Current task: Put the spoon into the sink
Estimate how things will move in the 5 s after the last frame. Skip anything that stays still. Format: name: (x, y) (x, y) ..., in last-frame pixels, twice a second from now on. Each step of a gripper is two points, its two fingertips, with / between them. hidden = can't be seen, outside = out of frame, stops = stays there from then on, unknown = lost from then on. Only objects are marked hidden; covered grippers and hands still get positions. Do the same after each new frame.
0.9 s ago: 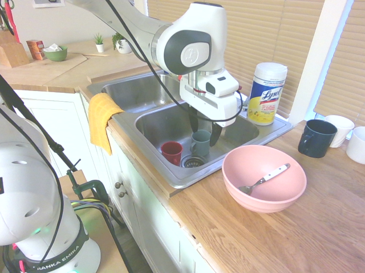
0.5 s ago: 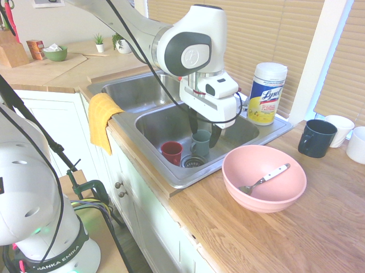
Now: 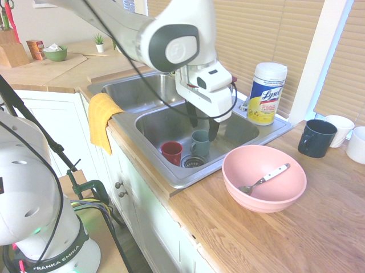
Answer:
spoon with white handle: (264, 179) (264, 179) (264, 179) (264, 179) (264, 179) (264, 179) (263, 178) (261, 178) (259, 175) (256, 170) (247, 147)
gripper: (213, 136)/(198, 123) (229, 133)/(212, 114) (248, 156)/(230, 133) (273, 166)/(254, 143) (280, 178)/(262, 155) (284, 183)/(266, 159) (283, 183)/(270, 166) (278, 177)/(273, 170) (275, 172)/(275, 172) (278, 166)/(277, 166) (267, 133)/(267, 133)

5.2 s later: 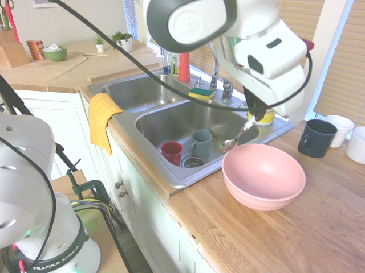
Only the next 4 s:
spoon with white handle: (241, 132) (220, 119) (216, 129) (213, 141) (213, 152) (213, 159) stops
gripper: (261, 118)/(261, 118) (242, 103)/(242, 103) (224, 105)/(224, 105) (224, 128)/(224, 128) (219, 147)/(219, 147) (219, 155)/(219, 155) (221, 160)/(221, 160) (221, 160)/(221, 160) (224, 156)/(220, 155)

